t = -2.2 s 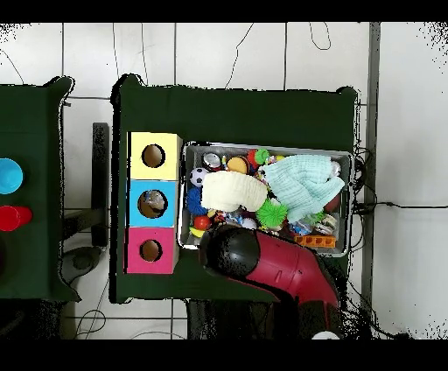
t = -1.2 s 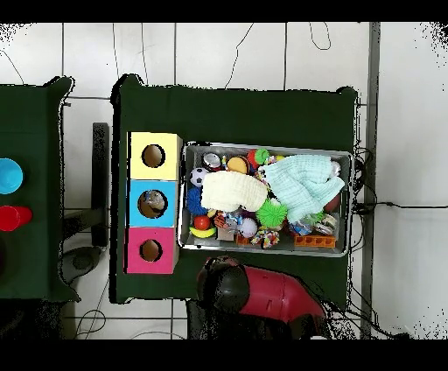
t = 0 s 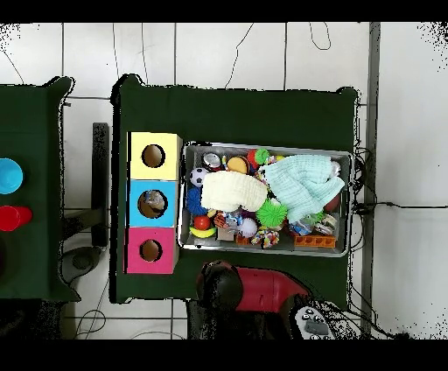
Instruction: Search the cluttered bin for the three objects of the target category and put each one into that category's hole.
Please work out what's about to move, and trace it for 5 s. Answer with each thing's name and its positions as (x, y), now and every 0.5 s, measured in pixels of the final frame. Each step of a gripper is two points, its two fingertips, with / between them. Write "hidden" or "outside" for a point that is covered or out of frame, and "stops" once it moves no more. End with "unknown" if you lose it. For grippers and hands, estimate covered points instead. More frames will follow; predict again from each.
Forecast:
gripper: (218, 267)/(232, 268) (216, 270)/(230, 270) (215, 271)/(228, 271) (215, 273)/(228, 273) (216, 274)/(229, 274) (218, 273)/(231, 273) (218, 274)/(231, 274) (217, 275)/(230, 275) (217, 276)/(229, 275) (216, 278)/(229, 277) (218, 274)/(231, 274)

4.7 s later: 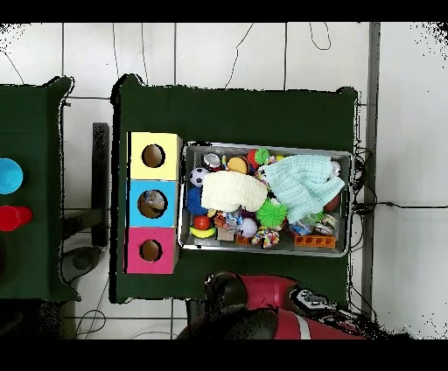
gripper: (216, 278)/(229, 277) (220, 272)/(232, 271) (219, 264)/(232, 263) (218, 255)/(231, 254) (221, 251)/(234, 251) (225, 252)/(238, 251) (228, 253)/(241, 252) (227, 252)/(240, 251) (225, 252)/(238, 250) (225, 258)/(238, 255) (225, 264)/(237, 261)

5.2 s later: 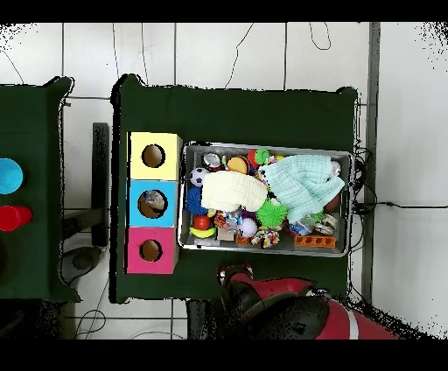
gripper: (225, 263)/(237, 261) (226, 264)/(238, 261) (226, 264)/(238, 261) (235, 262)/(236, 261) (235, 262)/(235, 262) (235, 262)/(235, 262) (235, 261)/(235, 261) (235, 262)/(235, 262) (235, 262)/(235, 262) (233, 250)/(233, 250) (231, 248)/(231, 248)

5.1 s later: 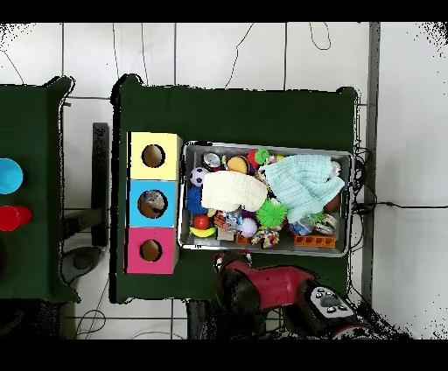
gripper: (231, 248)/(231, 248) (229, 247)/(229, 247) (224, 247)/(225, 247) (218, 249)/(231, 247) (219, 250)/(231, 247) (221, 253)/(233, 251) (224, 253)/(237, 251) (233, 246)/(246, 244) (234, 232)/(247, 230) (237, 236)/(250, 234) (237, 238)/(250, 236)

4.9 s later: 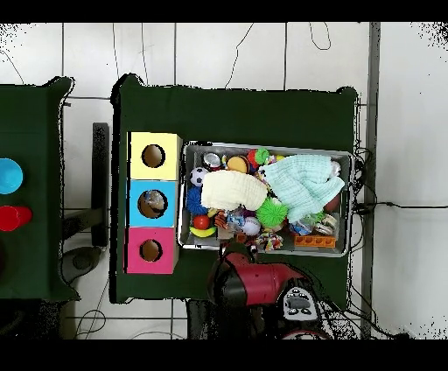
clear blue-wrapped candy: (236, 221) (236, 221) (236, 221) (235, 221) (233, 219) (231, 219) (229, 220) stops
orange striped toy: (221, 221) (221, 221) (221, 221) (221, 221) (219, 220) (217, 218) (214, 218) stops
gripper: (237, 238)/(250, 237) (242, 237)/(246, 237) (243, 239)/(243, 239) (242, 236)/(244, 236) (235, 233)/(248, 232) (231, 232)/(244, 231) (219, 231)/(232, 228) (217, 230)/(229, 226) (221, 215)/(226, 214) (225, 207)/(225, 207) (230, 212)/(230, 212)

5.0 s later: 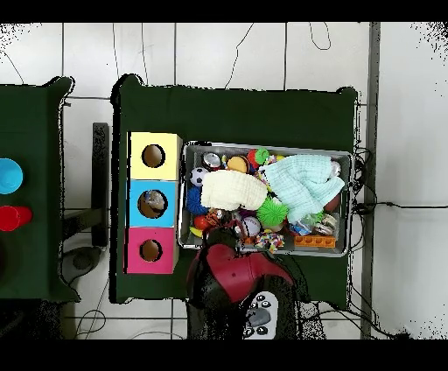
clear blue-wrapped candy: (226, 219) (225, 220) (225, 221) (226, 221) (226, 223) (221, 227) (215, 230) (211, 231) (208, 228) (203, 224) (202, 227)
gripper: (231, 212)/(231, 212) (239, 218)/(240, 218) (240, 220)/(253, 216) (239, 222)/(252, 219) (228, 226)/(241, 223) (222, 231)/(235, 228) (212, 236)/(226, 234) (203, 241)/(217, 238) (198, 239)/(212, 237) (195, 232)/(208, 230) (194, 236)/(207, 233)

